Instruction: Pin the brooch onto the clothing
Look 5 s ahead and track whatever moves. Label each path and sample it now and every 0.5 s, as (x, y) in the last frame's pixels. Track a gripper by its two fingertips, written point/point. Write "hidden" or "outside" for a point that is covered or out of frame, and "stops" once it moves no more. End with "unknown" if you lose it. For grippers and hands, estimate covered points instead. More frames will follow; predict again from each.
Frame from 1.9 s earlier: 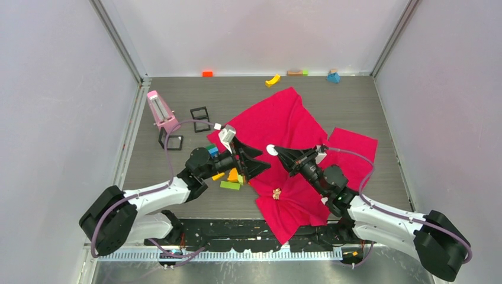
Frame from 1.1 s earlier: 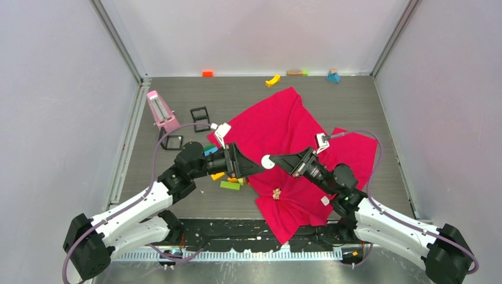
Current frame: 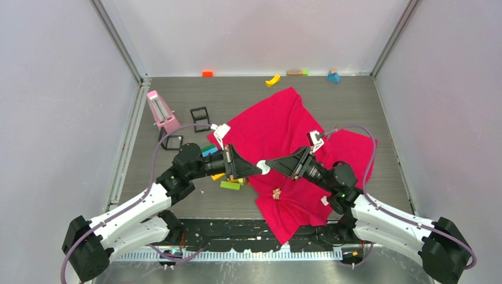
round white-backed brooch: (263, 167) (263, 169) (263, 170) (263, 170) (262, 171) (262, 173) (264, 174) (265, 182) (277, 181) (277, 177) (278, 176)
robot's left gripper: (261, 169)/(261, 169) (261, 171)/(261, 171) (261, 171)/(261, 171) (261, 172)/(261, 172) (260, 174)/(260, 174) (261, 176)/(261, 176) (261, 176)/(261, 176) (263, 184)/(263, 184) (276, 184)/(276, 184) (274, 178)/(275, 178) (275, 179)/(276, 179)
robot's right gripper: (267, 161)/(266, 161) (264, 165)/(264, 165) (265, 168)/(264, 168) (264, 169)/(264, 169) (261, 170)/(261, 170) (261, 173)/(261, 173) (275, 168)/(279, 167) (292, 189)/(299, 191) (288, 195)/(295, 197) (287, 186)/(294, 189) (284, 185)/(291, 187)

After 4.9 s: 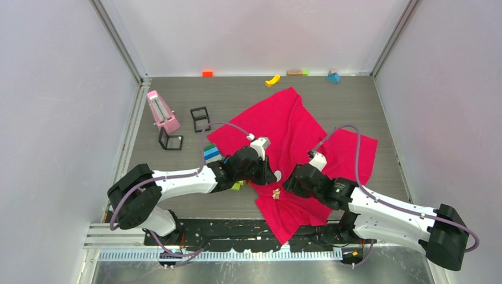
round white-backed brooch: (277, 176) (281, 177) (280, 181) (281, 183) (283, 182) (285, 184) (288, 182) (282, 179) hidden hidden hidden
robot's left gripper: (275, 178)/(276, 178) (277, 181)/(278, 181) (278, 183)/(278, 184) (278, 185)/(279, 186) (281, 185)/(282, 185) (283, 188)/(283, 188) (286, 184)/(287, 184) (278, 181)/(278, 182) (278, 183)/(278, 184) (278, 186)/(278, 186) (284, 188)/(284, 188)
robot's right gripper: (284, 185)/(292, 187) (287, 183)/(287, 183) (289, 183)/(289, 183) (288, 183)/(288, 183) (285, 186)/(286, 186) (292, 184)/(298, 186) (296, 187)/(303, 189) (298, 188)/(305, 190) (298, 186)/(305, 189) (301, 185)/(307, 188) (307, 185)/(314, 188)

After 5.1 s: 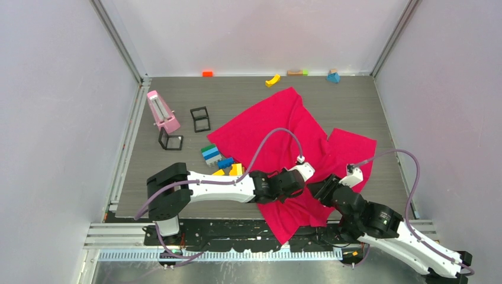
red t-shirt: (292, 161) (293, 162) (295, 164) (295, 164) (295, 164) (295, 164) (295, 166) (296, 170) (295, 178) (293, 182) (291, 185)
round white-backed brooch: hidden hidden hidden (293, 182) (293, 183) (293, 184) (291, 185) (284, 186) (275, 187) (271, 191) (271, 192)
gold leaf brooch: hidden hidden hidden (288, 191) (287, 191) (285, 192) (281, 194) (276, 195) (270, 198) (265, 202) (264, 203)
robot's left gripper: (285, 188)/(285, 189) (292, 189)/(292, 190) (297, 186)/(298, 187) (290, 185)/(291, 185) (291, 186)/(291, 186) (292, 187)/(292, 188) (290, 186)/(291, 186) (281, 185)/(281, 185) (272, 190)/(272, 190) (268, 194)/(268, 194) (267, 195)/(267, 195)
robot's right gripper: (308, 185)/(315, 188) (309, 186)/(315, 189) (308, 186)/(314, 189) (301, 185)/(308, 187) (293, 190)/(297, 190) (293, 192)/(293, 192) (290, 194)/(294, 193) (282, 192)/(290, 186) (284, 202)/(288, 190) (277, 202)/(279, 192) (272, 198)/(273, 191)

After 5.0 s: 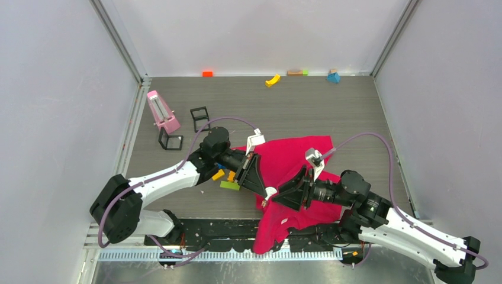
red t-shirt: (291, 185) (290, 187) (288, 189) (287, 190) (287, 190) (287, 190) (286, 189) (285, 188) (286, 188) (285, 188) (283, 179)
round white-backed brooch: (271, 192) (269, 192) (268, 194) (266, 197) (266, 197) (267, 196) (267, 191) (271, 185) (269, 191) (266, 181) (260, 143)
robot's left gripper: (267, 195)/(267, 195) (267, 196)/(266, 196) (265, 197)/(265, 197) (264, 200)/(263, 200) (263, 201)/(263, 201) (264, 200)/(264, 200) (266, 197)/(266, 197) (268, 189)/(268, 190) (265, 194)/(265, 194) (263, 185)/(263, 185) (255, 141)/(256, 141)
robot's right gripper: (272, 198)/(273, 191) (271, 197)/(272, 192) (269, 197)/(269, 194) (266, 200)/(266, 198) (265, 201)/(265, 200) (266, 199)/(267, 198) (267, 193)/(268, 193) (272, 186)/(273, 186) (278, 189)/(281, 185) (285, 177)/(293, 176) (302, 164)/(318, 168)

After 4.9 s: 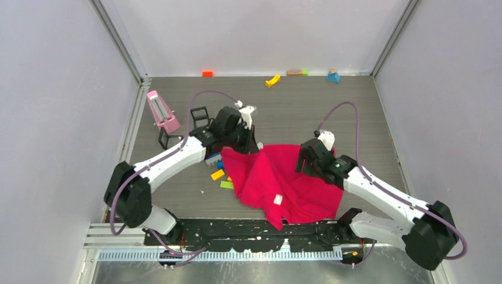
red t-shirt: (283, 182) (279, 163) (280, 161) (281, 160) (281, 160) (279, 156) (280, 147) (283, 136) (287, 127) (289, 108) (290, 92)
round white-backed brooch: (260, 146) (261, 128) (261, 128) (261, 128) (261, 128) (255, 127) (257, 110) (263, 87) (270, 65) hidden hidden
robot's left gripper: (257, 150)/(257, 150) (241, 118)/(260, 120) (218, 164)/(237, 162) (231, 163)/(244, 160) (239, 163)/(244, 161) (237, 150)/(238, 150) (222, 79)/(224, 80) (205, 55)/(206, 56) (227, 60)/(228, 60) (243, 33)/(244, 34) (234, 83)/(235, 84)
robot's right gripper: (299, 166)/(316, 169) (299, 150)/(319, 156) (293, 186)/(312, 191) (295, 196)/(311, 201) (300, 199)/(308, 202) (305, 192)/(305, 192) (328, 91)/(328, 91) (375, 58)/(375, 58) (368, 61)/(368, 61) (358, 19)/(358, 19) (374, 87)/(374, 87)

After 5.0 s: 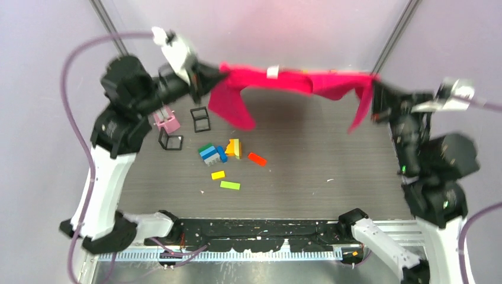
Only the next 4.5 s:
red t-shirt: (290, 90) (276, 150) stops
robot's left gripper: (232, 71)/(233, 72) (227, 200)/(236, 214) (201, 187)/(223, 187) (200, 185)/(219, 181) (206, 179)/(219, 175) (210, 182)/(211, 181) (204, 196)/(205, 196) (196, 200)/(207, 194) (196, 182)/(219, 178) (164, 138)/(191, 135)
robot's right gripper: (377, 77)/(377, 77) (334, 177)/(349, 187) (323, 163)/(339, 175) (311, 156)/(326, 167) (310, 154)/(325, 165) (312, 154)/(328, 164) (323, 149)/(342, 161) (333, 150)/(354, 163) (338, 150)/(359, 163) (346, 140)/(370, 153)

